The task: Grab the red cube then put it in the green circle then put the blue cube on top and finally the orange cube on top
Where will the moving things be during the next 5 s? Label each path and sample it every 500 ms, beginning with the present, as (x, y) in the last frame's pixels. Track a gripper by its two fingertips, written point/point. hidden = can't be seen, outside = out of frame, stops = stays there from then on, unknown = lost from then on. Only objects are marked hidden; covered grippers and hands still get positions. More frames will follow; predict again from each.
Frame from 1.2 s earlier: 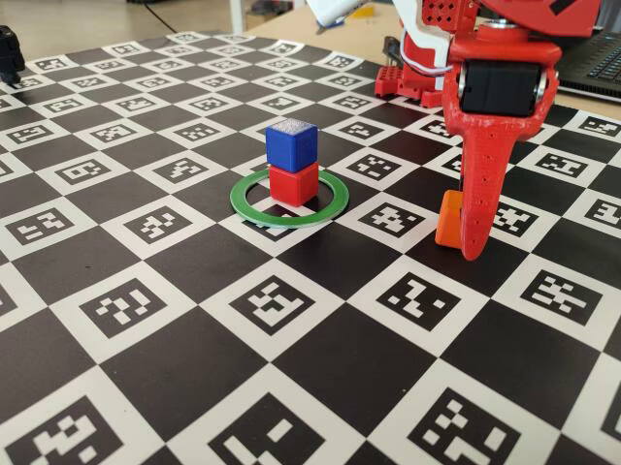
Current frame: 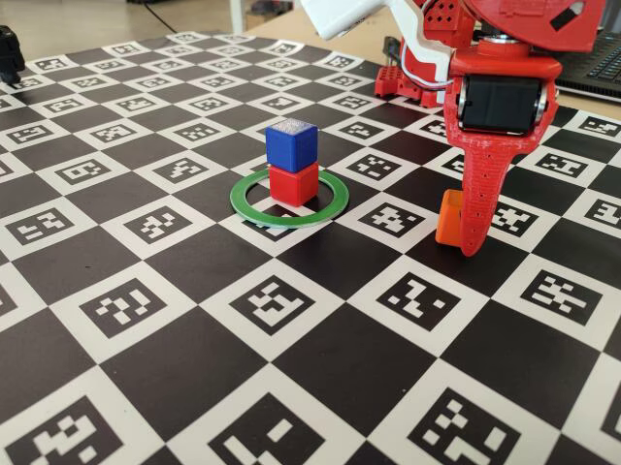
orange cube: (462, 221) (452, 184) (429, 131) (368, 57) (333, 33) (306, 38) (294, 54) (293, 73) (292, 91) (291, 100) (290, 103)
red robot gripper: (469, 255)/(466, 231) (462, 219)/(457, 195) (440, 166)/(435, 144) (367, 86)/(383, 73) (319, 61)/(356, 52) (283, 64)/(332, 59) (271, 80)/(320, 75) (273, 99)/(319, 91) (276, 118)/(317, 107) (275, 129)/(316, 115) (273, 134)/(316, 118)

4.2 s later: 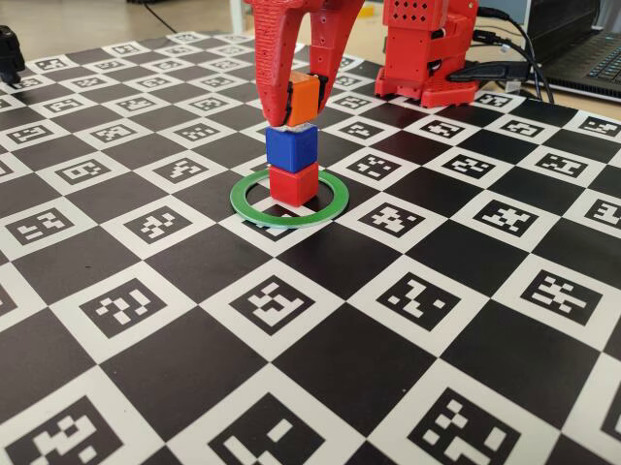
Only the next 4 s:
red robot gripper: (277, 126)/(316, 113) (274, 131)/(316, 116) (272, 136)/(316, 120) (271, 140)/(315, 122) outside outside outside (341, 49)/(337, 47) (340, 103)/(335, 101)

